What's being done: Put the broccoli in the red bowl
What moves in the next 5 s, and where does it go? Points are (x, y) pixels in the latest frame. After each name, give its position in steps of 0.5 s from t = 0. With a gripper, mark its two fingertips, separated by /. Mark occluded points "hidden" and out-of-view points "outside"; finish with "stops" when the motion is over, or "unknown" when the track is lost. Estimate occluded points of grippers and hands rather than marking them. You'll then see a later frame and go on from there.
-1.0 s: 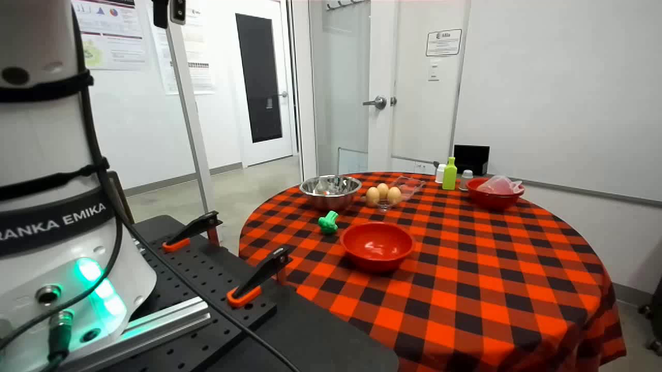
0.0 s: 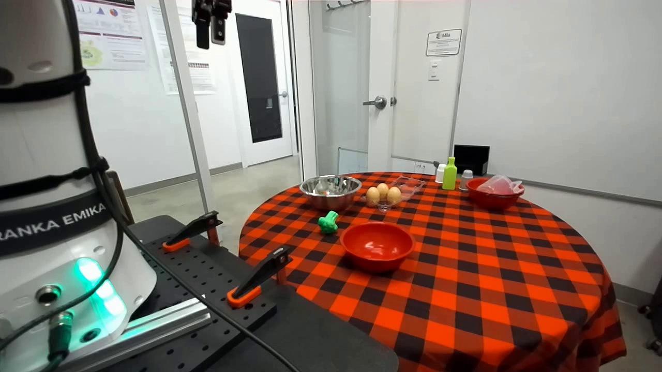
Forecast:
green toy broccoli: (328, 222) (328, 222) (328, 222) (328, 222) (328, 222) (328, 222) (328, 222) (328, 222) (328, 221) (331, 217) (343, 210)
gripper: (220, 45)/(206, 49) (263, 96)/(245, 95) (290, 141)/(267, 136) (309, 162)/(285, 156) (317, 190)/(292, 182) (326, 210)/(302, 201) (338, 224)/(315, 214) (340, 224)/(324, 217) (335, 222)/(329, 219) (337, 211)/(331, 208) (347, 178)/(340, 177)

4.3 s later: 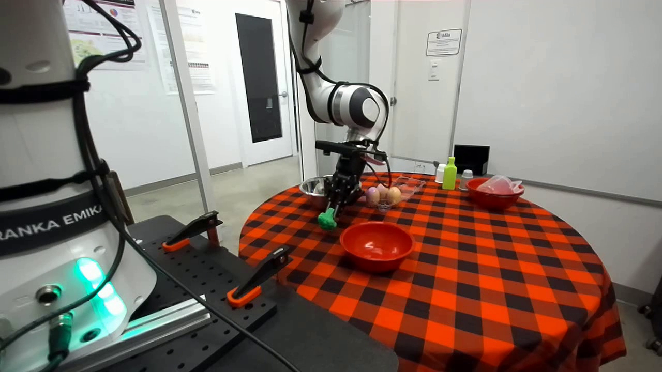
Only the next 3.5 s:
green toy broccoli: (327, 219) (339, 212) (350, 206) (359, 205) (354, 225) (362, 237) (375, 242) (374, 245)
gripper: (336, 219)/(330, 217) (341, 186)/(334, 184) (364, 183)/(357, 181) (371, 204)/(365, 200) (363, 227)/(359, 222) (364, 238)/(360, 232) (371, 238)/(360, 222) (348, 206)/(335, 188)

